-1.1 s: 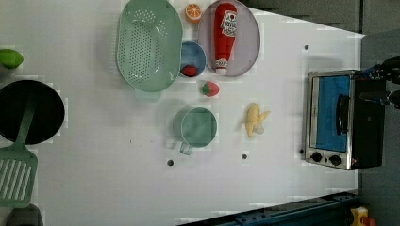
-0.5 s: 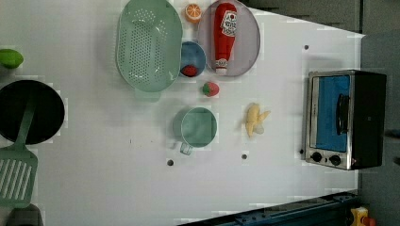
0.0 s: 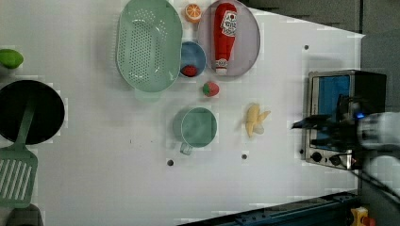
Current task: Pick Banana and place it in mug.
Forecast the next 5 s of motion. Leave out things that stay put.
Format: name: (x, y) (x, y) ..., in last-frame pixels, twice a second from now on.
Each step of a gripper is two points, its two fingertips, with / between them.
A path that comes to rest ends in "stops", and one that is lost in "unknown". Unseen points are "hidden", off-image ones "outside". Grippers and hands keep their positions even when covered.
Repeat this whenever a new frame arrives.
robot gripper: (292, 127)/(309, 142) (262, 128)/(274, 130) (248, 123)/(259, 124) (251, 123)/(257, 124) (283, 120)/(288, 121) (315, 116)/(320, 118) (341, 115)/(344, 117) (283, 137)/(288, 139) (222, 141)/(228, 144) (204, 132)/(214, 138) (197, 132)/(216, 143)

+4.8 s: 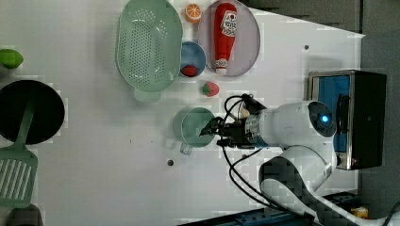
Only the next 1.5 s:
robot gripper: (200, 134)/(216, 142) (194, 129)/(217, 143) (245, 106)/(266, 126) (326, 96)/(341, 127)

